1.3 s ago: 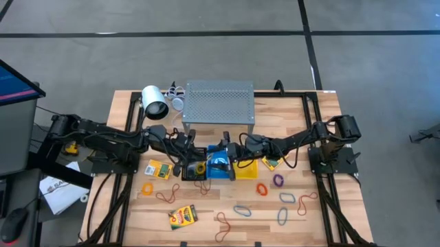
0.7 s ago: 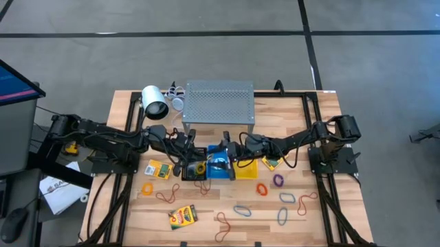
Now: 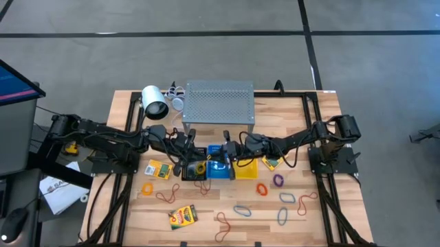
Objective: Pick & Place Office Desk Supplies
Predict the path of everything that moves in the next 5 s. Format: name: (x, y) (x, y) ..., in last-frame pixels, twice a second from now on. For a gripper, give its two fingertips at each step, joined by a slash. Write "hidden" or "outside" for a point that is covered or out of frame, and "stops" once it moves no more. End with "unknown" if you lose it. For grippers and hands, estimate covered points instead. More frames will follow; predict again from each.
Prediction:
thin tan rubber band: (207, 158) (209, 158) (212, 158) (214, 157) (214, 158) (215, 159) (216, 159) (217, 161) (217, 163) hidden hidden
robot's left gripper: (208, 158)/(208, 159) (209, 156)/(207, 160) (206, 148)/(203, 157) (200, 146)/(199, 154) (197, 148)/(196, 155) (188, 145)/(187, 153) stops
robot's right gripper: (207, 158)/(207, 157) (207, 158)/(207, 158) (208, 156)/(208, 156) (215, 155)/(215, 155) (220, 158)/(220, 158) (217, 157)/(217, 157) (218, 158)/(218, 158) (220, 160)/(220, 160) (219, 161)/(219, 161) (215, 165)/(215, 165) (221, 164)/(221, 164)

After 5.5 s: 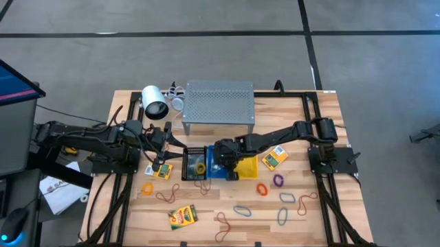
robot's right gripper: (222, 165)/(222, 165) (220, 167)/(220, 167) (220, 169)/(219, 165) (220, 169)/(219, 158) (221, 169)/(219, 157) (220, 165)/(218, 153) (223, 168)/(221, 156) (221, 164)/(219, 153) (221, 163)/(219, 151) (224, 161)/(222, 147) (249, 156)/(248, 142)

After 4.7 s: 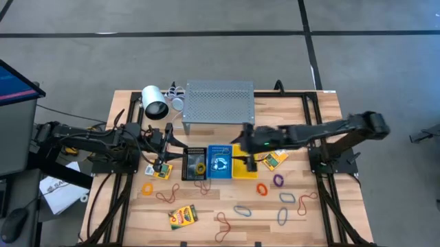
robot's left gripper: (188, 147)/(186, 155) (188, 147)/(186, 155) (188, 150)/(186, 157) (188, 149)/(186, 156) (188, 149)/(186, 156) (188, 151)/(185, 158) (166, 178)/(159, 186) (171, 176)/(168, 186) (174, 177)/(173, 185) (175, 172)/(176, 180) (174, 169)/(177, 176)
robot's right gripper: (232, 158)/(231, 144) (263, 155)/(260, 141) (280, 165)/(274, 150) (252, 167)/(251, 154) (238, 169)/(238, 156) (243, 176)/(243, 163) (247, 174)/(248, 161) (247, 174)/(248, 161) (247, 175)/(248, 162) stops

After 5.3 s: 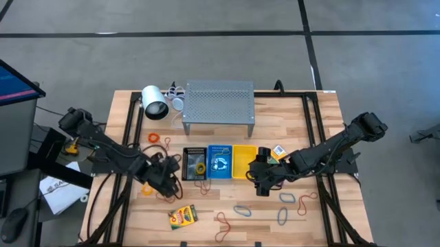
robot's left gripper: (174, 173)/(177, 179) (173, 174)/(176, 180) (171, 174)/(174, 179) (166, 172)/(169, 177) (166, 171)/(170, 177) (166, 170)/(169, 175) (167, 171)/(171, 176) stops

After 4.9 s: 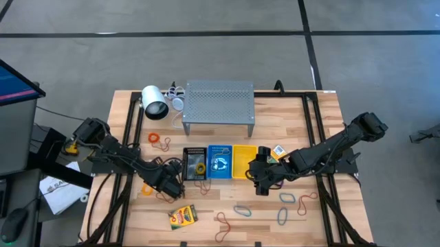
robot's left gripper: (169, 174)/(173, 179) (171, 172)/(175, 178) (165, 170)/(169, 176) (165, 171)/(169, 176) (165, 171)/(169, 176) (166, 173)/(168, 174) (166, 175)/(166, 175) (165, 174)/(165, 174) (163, 184)/(163, 185) (164, 179)/(164, 179) (168, 177)/(170, 179)

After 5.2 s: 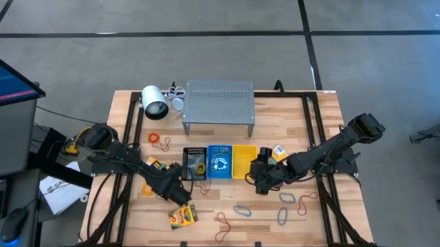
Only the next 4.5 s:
yellow crayon box: (157, 169) (157, 169) (157, 169) (157, 167) (159, 166) hidden (157, 169) (165, 172) (179, 175) (184, 178)
robot's left gripper: (166, 176)/(171, 181) (160, 174)/(166, 181) (162, 174)/(166, 179) (163, 174)/(165, 176) (162, 174)/(162, 174) (162, 171)/(162, 171) (159, 168)/(159, 168) (161, 171)/(161, 171) (176, 176)/(176, 176) (179, 180)/(179, 180)
robot's right gripper: (249, 175)/(251, 163) (249, 175)/(251, 163) (249, 175)/(251, 163) (249, 175)/(251, 163) (249, 175)/(251, 163) (248, 176)/(249, 163) (236, 179)/(236, 165) (223, 172)/(221, 159) (207, 174)/(202, 162) (195, 183)/(188, 171)

